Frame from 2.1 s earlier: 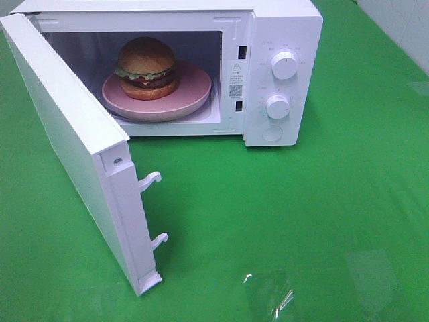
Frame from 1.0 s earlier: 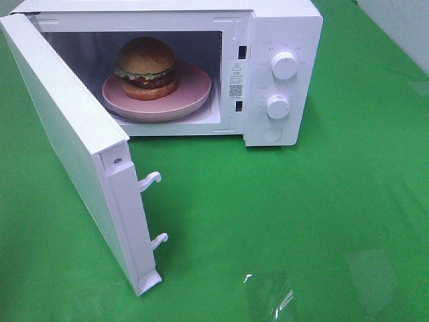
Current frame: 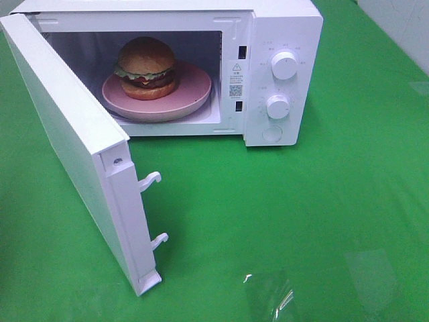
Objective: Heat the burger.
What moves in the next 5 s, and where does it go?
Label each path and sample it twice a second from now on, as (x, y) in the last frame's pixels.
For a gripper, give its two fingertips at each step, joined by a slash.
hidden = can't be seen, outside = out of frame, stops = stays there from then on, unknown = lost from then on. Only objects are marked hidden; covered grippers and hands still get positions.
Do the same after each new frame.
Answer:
white microwave door: (79, 145) (79, 145) (79, 145) (83, 143) (104, 133) (123, 118) (135, 99) (138, 87) (138, 84) stops
left gripper: outside outside outside (29, 151)/(28, 113) (82, 157)/(78, 117) (132, 142)/(122, 105) (180, 107)/(162, 79) (206, 87)/(185, 66) (226, 88)/(204, 67) (233, 85)/(210, 67) (229, 114)/(211, 91)

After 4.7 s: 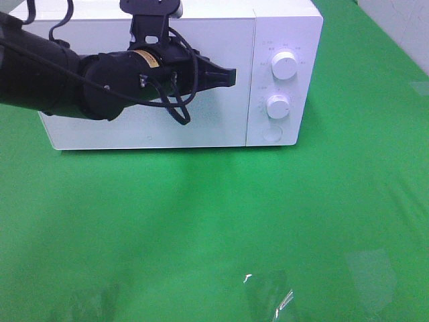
left gripper: (235, 77)/(209, 62) (223, 147)/(214, 115) (191, 205)/(162, 173) (117, 205)/(56, 192) (68, 178)/(3, 175) outside outside outside outside outside outside

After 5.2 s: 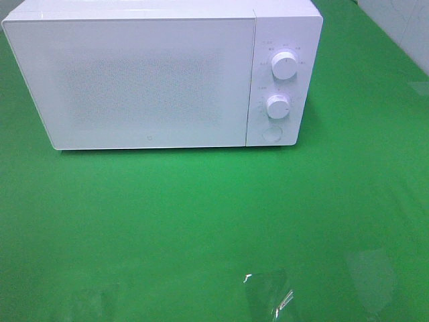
right gripper: outside outside outside outside outside outside outside (389, 91)/(395, 43) (309, 143)/(320, 98) (259, 157)/(275, 119) (249, 130)/(265, 101)

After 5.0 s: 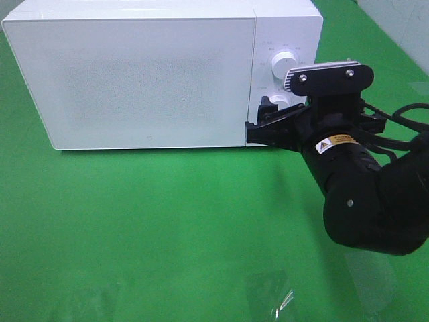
right gripper: (249, 130)/(265, 101) (249, 122)/(277, 104) (250, 115)/(288, 107) (252, 110)/(294, 108) (261, 108)/(291, 107) (266, 106)/(289, 107) (268, 104)/(287, 110) (273, 101)/(282, 114) (278, 97)/(277, 117) (277, 92)/(273, 127) (271, 85)/(271, 141)

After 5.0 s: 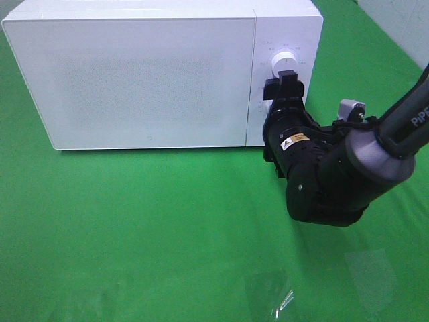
right gripper: (271, 85)/(271, 141) (245, 98)/(263, 106) (236, 129)/(256, 112) (273, 164)/(296, 137) (352, 194)/(378, 167) (404, 213)/(428, 188) outside outside outside outside outside

